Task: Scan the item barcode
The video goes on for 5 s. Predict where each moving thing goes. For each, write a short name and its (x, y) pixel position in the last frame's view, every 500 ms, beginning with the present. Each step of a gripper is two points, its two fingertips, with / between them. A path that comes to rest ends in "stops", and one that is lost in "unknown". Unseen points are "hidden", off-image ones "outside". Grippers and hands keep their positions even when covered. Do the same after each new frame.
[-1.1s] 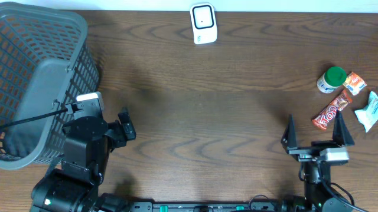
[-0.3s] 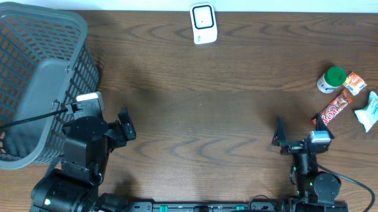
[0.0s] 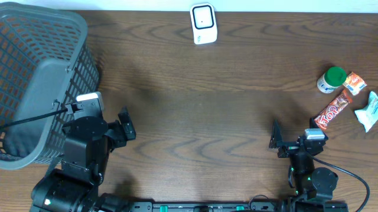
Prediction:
robot's left gripper: (88, 115)/(124, 109) (88, 115)/(124, 109) (88, 115)/(124, 109) (86, 114)/(123, 110) (81, 118)/(116, 114) (83, 115)/(118, 110) (88, 119)/(121, 114) (92, 122)/(124, 119) (92, 122)/(124, 119) (93, 122)/(125, 120) (88, 123)/(120, 119)

